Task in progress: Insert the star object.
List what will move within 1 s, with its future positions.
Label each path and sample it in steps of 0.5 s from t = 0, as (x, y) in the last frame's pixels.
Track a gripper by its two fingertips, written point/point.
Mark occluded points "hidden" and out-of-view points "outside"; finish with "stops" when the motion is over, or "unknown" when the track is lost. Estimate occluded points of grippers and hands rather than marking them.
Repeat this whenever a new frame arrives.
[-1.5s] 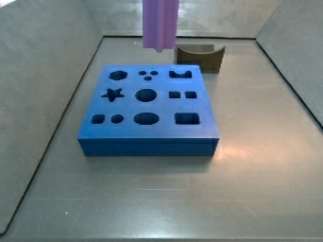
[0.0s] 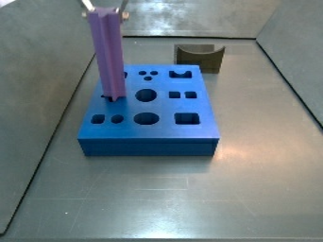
robot gripper: (92, 17)/(119, 18) (88, 17)/(114, 18) (92, 23)/(118, 24)

